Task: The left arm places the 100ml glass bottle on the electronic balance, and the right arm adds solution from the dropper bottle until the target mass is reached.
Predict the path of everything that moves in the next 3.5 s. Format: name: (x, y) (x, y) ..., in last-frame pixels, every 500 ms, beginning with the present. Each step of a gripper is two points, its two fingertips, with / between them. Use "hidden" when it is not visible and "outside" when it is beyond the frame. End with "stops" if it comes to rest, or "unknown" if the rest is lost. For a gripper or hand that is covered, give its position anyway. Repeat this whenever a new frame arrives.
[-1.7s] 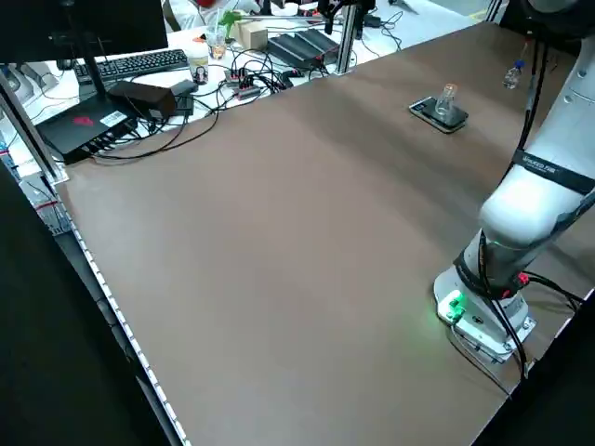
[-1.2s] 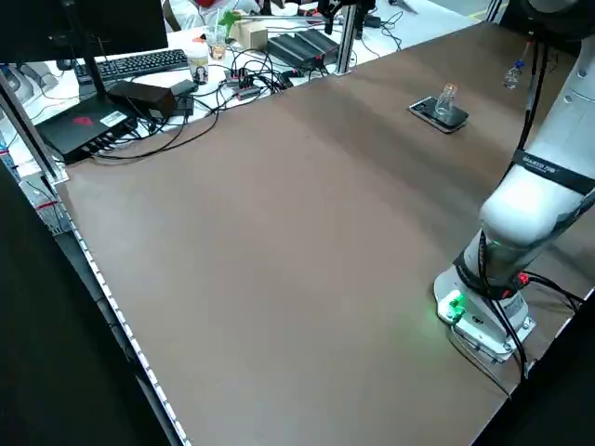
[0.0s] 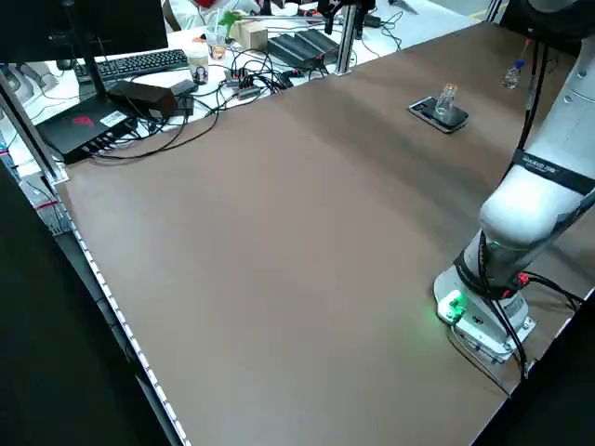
dropper with red bulb: (524, 50) (524, 51) (523, 51) (522, 56) (520, 62) (518, 67) stops
left gripper: (328, 33)/(358, 39) (328, 33)/(358, 39) (328, 33)/(358, 39) (329, 34)/(358, 39) (329, 35)/(358, 40) (330, 35)/(358, 39) (337, 21)/(364, 25) (344, 7)/(370, 10)

